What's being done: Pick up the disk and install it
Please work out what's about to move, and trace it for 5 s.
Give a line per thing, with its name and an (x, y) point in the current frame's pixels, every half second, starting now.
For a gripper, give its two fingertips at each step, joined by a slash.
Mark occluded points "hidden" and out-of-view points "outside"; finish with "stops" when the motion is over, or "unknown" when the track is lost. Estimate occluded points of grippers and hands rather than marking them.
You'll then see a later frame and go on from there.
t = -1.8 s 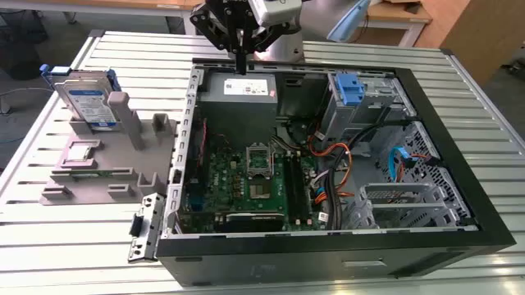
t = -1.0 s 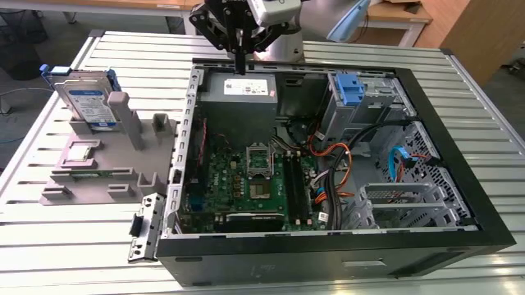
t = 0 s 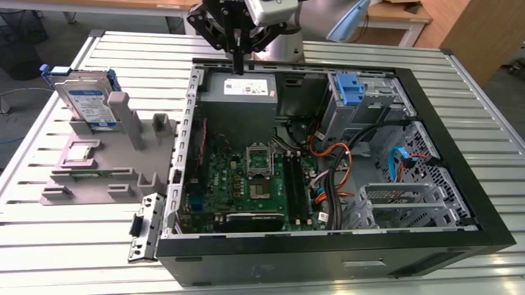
gripper: (240, 72)/(240, 72) (239, 72)/(239, 72) (238, 72)/(238, 72) (237, 72)/(237, 72) (236, 72)/(236, 72) (235, 72)/(235, 72) (234, 72)/(234, 72) (232, 72)/(232, 72) stops

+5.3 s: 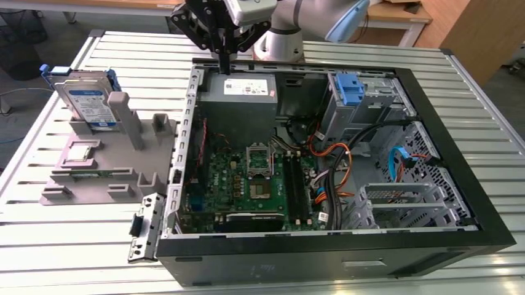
gripper: (227, 71)/(227, 71) (226, 71)/(226, 71) (226, 71)/(226, 71) (226, 71)/(226, 71) (223, 71)/(223, 71) (221, 71)/(221, 71) (221, 71)/(220, 71) (220, 71)/(220, 71) (217, 71)/(217, 71) (211, 71)/(211, 71) (206, 71)/(205, 71)

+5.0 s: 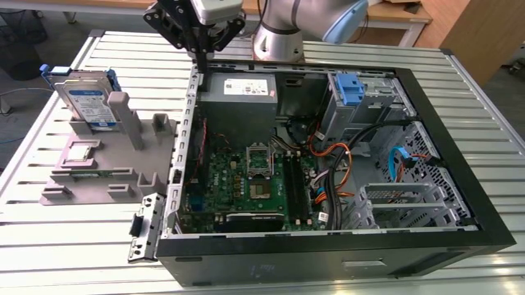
gripper: (206, 71)/(205, 71) (199, 71)/(199, 71) (198, 71)/(198, 71) (198, 71)/(198, 71) (197, 71)/(197, 71) (194, 71)/(194, 71) (187, 70)/(186, 70) (178, 70)/(178, 70) (169, 70)/(169, 70) (161, 70)/(161, 70) (152, 70)/(152, 70)

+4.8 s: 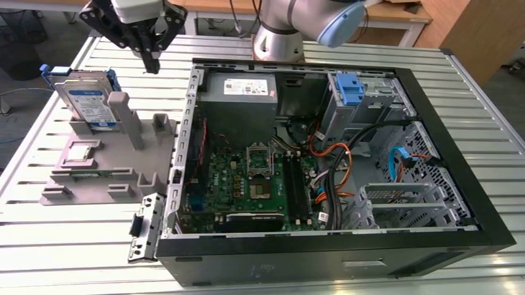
gripper: (155, 70)/(155, 70) (148, 70)/(148, 70) (142, 70)/(142, 70) (138, 70)/(138, 70) (136, 70)/(136, 70) (136, 70)/(135, 70) (135, 70)/(134, 70) (132, 70)/(131, 70) (126, 70)/(126, 70) (121, 70)/(121, 70) (115, 70)/(115, 70)

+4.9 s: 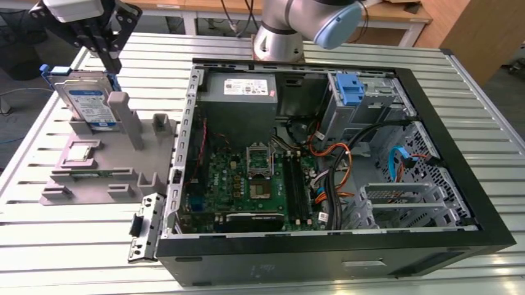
gripper: (116, 70)/(116, 70) (108, 71)/(108, 71) (95, 71)/(95, 71) (78, 71)/(78, 71) (76, 73)/(75, 73) (78, 74)/(78, 74) stops

